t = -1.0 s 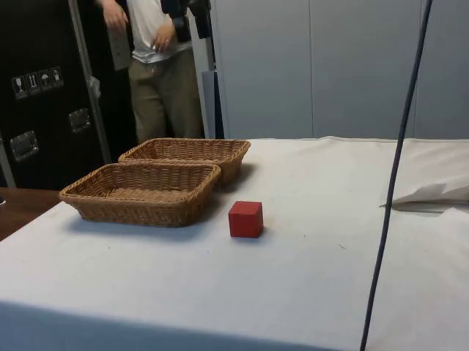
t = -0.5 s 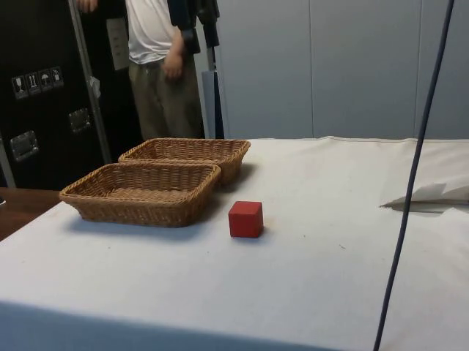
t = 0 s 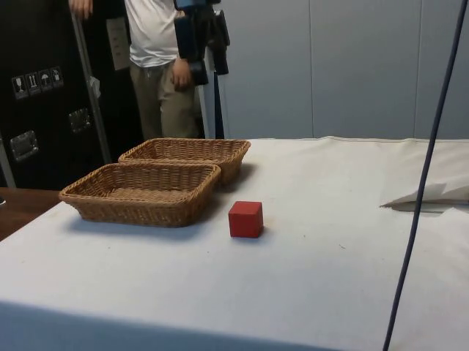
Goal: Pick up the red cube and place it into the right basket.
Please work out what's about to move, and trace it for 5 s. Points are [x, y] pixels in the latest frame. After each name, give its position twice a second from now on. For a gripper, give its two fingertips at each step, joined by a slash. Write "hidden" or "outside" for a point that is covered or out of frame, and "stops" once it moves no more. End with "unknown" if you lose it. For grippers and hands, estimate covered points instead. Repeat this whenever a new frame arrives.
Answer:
red cube: [245, 219] [245, 219] [245, 219] [245, 219] [245, 219] [245, 219] [245, 219] [245, 219] [245, 219] [243, 218] [243, 200]
gripper: [201, 83]/[222, 73] [207, 109]/[229, 97] [209, 138]/[231, 123] [215, 165]/[235, 148] [223, 183]/[240, 163] [229, 194]/[245, 174] [228, 208]/[244, 187] [231, 223]/[245, 200] [235, 233]/[247, 209] [235, 229]/[245, 210] [235, 210]/[245, 194]

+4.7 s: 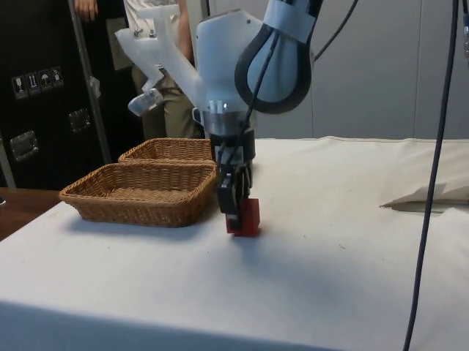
red cube: [243, 217] [243, 188] [243, 160] [241, 136] [235, 130] [228, 125] [221, 126] [214, 130] [209, 135] [207, 142] [203, 149]
gripper: [235, 228]/[245, 211] [235, 199]/[245, 183] [235, 169]/[245, 156] [234, 144]/[244, 133] [228, 138]/[237, 128] [221, 132]/[231, 122] [214, 134]/[224, 124] [207, 137]/[216, 128] [201, 142]/[211, 133] [199, 149]/[209, 140] [196, 152]/[207, 143]

